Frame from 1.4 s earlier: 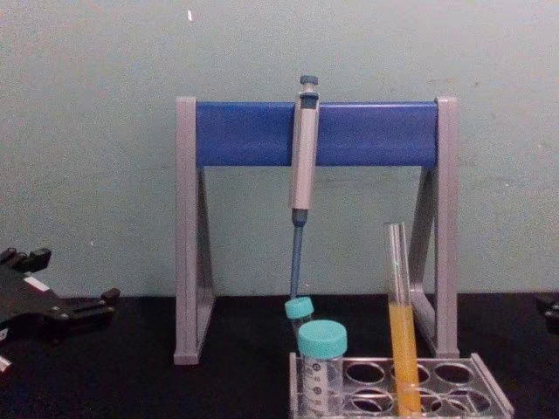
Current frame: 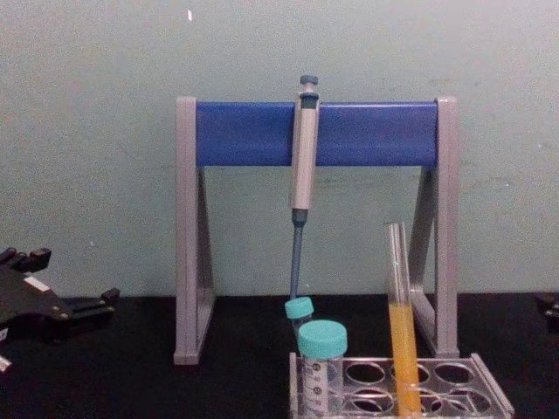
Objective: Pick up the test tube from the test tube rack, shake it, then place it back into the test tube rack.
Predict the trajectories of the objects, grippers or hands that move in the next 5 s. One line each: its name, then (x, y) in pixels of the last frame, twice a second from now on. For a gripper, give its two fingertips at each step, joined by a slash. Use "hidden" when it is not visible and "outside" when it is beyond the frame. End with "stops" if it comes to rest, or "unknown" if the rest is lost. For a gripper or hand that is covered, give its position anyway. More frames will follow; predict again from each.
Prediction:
robot's right gripper: (546, 301)/outside (546, 301)/outside (546, 301)/outside (546, 301)/outside (547, 301)/outside (544, 312)/outside (485, 326)/(541, 293) (411, 329)/(462, 296) (371, 324)/(426, 297) (358, 316)/(415, 293) (359, 316)/(414, 294)

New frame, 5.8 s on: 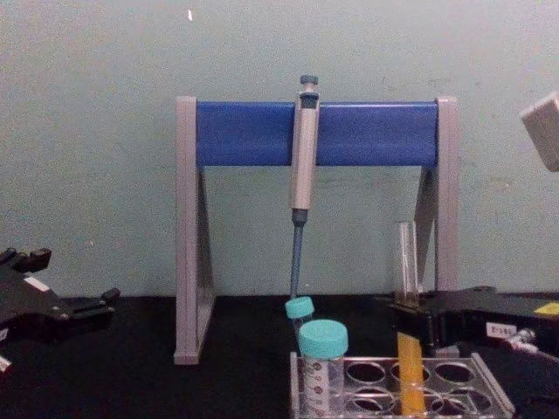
glass test tube with orange liquid: (409, 333) (410, 330) (412, 324) (417, 298) (421, 236) (409, 201) (444, 205) (448, 205) (441, 203) (435, 200) (456, 225)
robot's right gripper: (380, 307)/(396, 301) (382, 307)/(395, 301) (382, 295)/(396, 289) (390, 286)/(404, 279) (395, 217)/(410, 211) (379, 174)/(395, 169) (410, 181)/(425, 175) (423, 221)/(437, 214) (372, 190)/(387, 186) (397, 177)/(413, 173) (439, 207)/(454, 200)

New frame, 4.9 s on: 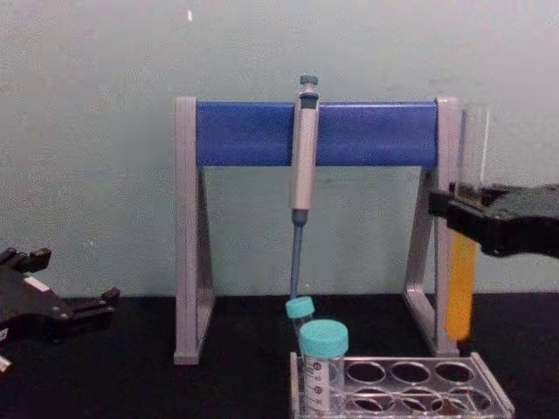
glass test tube with orange liquid: (466, 222) (413, 237) (393, 198) (420, 208) (446, 218) (444, 217) (400, 200) (396, 189) (403, 192) (404, 194) (406, 206)
robot's right gripper: (437, 199)/(452, 193) (388, 213)/(402, 207) (365, 176)/(380, 171) (384, 178)/(399, 173) (415, 182)/(431, 176) (416, 211)/(430, 204) (352, 182)/(367, 177) (371, 166)/(386, 161) (377, 169)/(393, 164) (378, 170)/(393, 166) (380, 178)/(395, 173)

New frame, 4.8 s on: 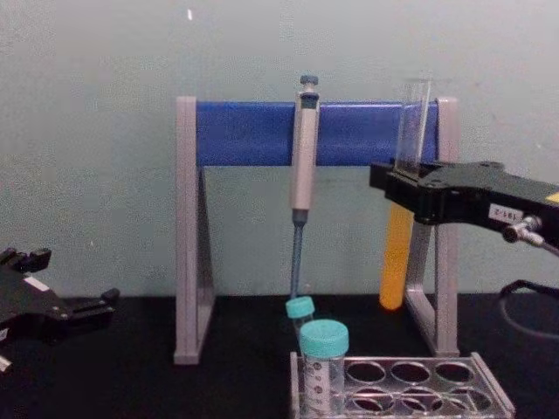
glass test tube with orange liquid: (404, 195) (409, 224) (414, 252) (419, 278) (421, 301) (420, 322) (419, 334) (413, 336) (403, 335) stops
robot's right gripper: (377, 172)/(393, 167) (384, 199)/(399, 194) (389, 235)/(404, 229) (391, 254)/(406, 247) (394, 275)/(409, 269) (395, 299)/(410, 292) (394, 314)/(409, 307) (394, 314)/(410, 307) (377, 319)/(421, 299) (369, 324)/(431, 296) (406, 307)/(469, 278)

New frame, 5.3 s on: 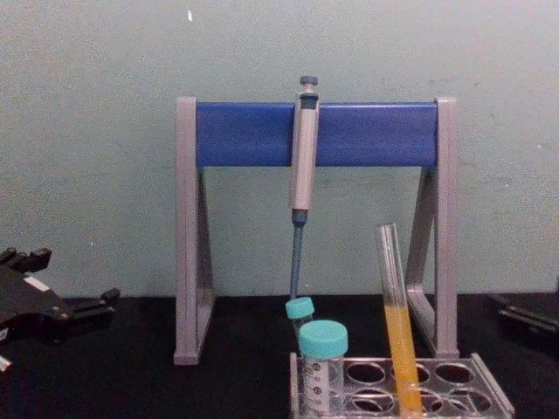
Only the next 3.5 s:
robot's right gripper: (486, 304)/(557, 283) (525, 359)/outside (516, 395)/outside stops

